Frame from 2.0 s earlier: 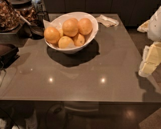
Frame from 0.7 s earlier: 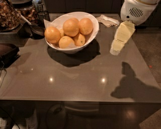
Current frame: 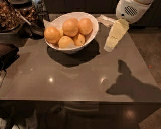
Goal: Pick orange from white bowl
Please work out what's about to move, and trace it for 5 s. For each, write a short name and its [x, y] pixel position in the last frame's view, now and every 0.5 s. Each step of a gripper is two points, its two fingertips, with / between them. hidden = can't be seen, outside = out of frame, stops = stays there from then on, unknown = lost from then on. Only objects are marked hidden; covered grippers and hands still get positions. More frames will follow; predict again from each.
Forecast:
robot gripper with yellow fingers: [108, 50]/[113, 26] [94, 43]/[101, 21] [84, 38]/[92, 18] [80, 35]/[88, 17] [72, 31]/[79, 16] [68, 30]/[76, 17] [67, 30]/[75, 18] [65, 31]/[74, 20] [65, 31]/[74, 21] [65, 31]/[74, 22] [65, 33]/[74, 24]

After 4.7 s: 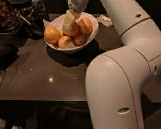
large orange: [70, 28] [70, 28] [70, 28] [71, 28] [71, 28] [68, 26] [67, 24] [69, 26] [80, 38] stops
robot gripper with yellow fingers: [65, 32]/[74, 22] [65, 34]/[74, 25] [66, 34]/[73, 26] [68, 34]/[73, 26] [68, 33]/[73, 26] [66, 31]/[71, 23] [64, 29]/[70, 21] [63, 26]/[68, 20] [63, 22]/[65, 20] stops

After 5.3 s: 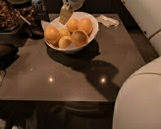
robot gripper with yellow fingers: [63, 23]/[65, 21] [60, 28]/[66, 19] [58, 32]/[68, 16] [60, 35]/[70, 18] [62, 39]/[73, 21] [65, 37]/[76, 23] [69, 36]/[79, 24] [70, 36]/[80, 26] [72, 37]/[82, 27] [73, 38]/[83, 29] [74, 39]/[83, 30]

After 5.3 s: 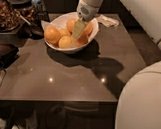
large orange: [80, 38] [80, 38] [80, 38] [80, 38] [80, 38] [79, 38] [80, 38] [79, 39] [79, 39] [78, 38] [77, 37]
robot gripper with yellow fingers: [74, 39]/[83, 31] [74, 40]/[83, 31] [74, 40]/[83, 32] [75, 41]/[83, 32] [76, 41]/[84, 33] [76, 42]/[84, 34] [76, 43]/[84, 34] [76, 45]/[83, 35] [75, 46]/[82, 36] [74, 44]/[81, 35] [73, 42]/[80, 34]

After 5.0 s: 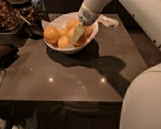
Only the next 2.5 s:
large orange: [77, 37] [75, 31] [75, 30] [75, 32] [75, 34] [73, 35]
robot gripper with yellow fingers: [73, 42]/[80, 34] [72, 38]/[78, 28] [71, 37]/[78, 27] [72, 39]/[79, 29] [72, 41]/[78, 30] [70, 42]/[77, 31]

